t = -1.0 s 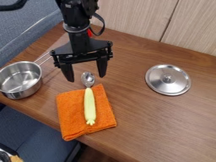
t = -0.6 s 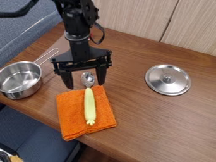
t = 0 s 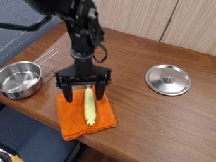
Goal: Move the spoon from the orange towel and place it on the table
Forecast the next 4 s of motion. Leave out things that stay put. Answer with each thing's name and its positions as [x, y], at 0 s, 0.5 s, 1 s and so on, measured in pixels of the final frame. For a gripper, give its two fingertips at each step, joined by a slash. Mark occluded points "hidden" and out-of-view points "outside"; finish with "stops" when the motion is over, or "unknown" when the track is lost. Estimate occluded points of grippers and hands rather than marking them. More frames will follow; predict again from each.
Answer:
spoon with pale green handle: [89, 99] [89, 99] [87, 99] [86, 94] [87, 69] [108, 51] [123, 56] [121, 56] [120, 56]
black robot gripper: [70, 101]/[99, 100] [74, 107]/[99, 106] [80, 108]/[95, 107] [79, 103]/[94, 102] [81, 79]/[97, 76] [104, 59]/[117, 56] [118, 63]/[130, 61] [116, 65]/[131, 62] [112, 66]/[132, 63]

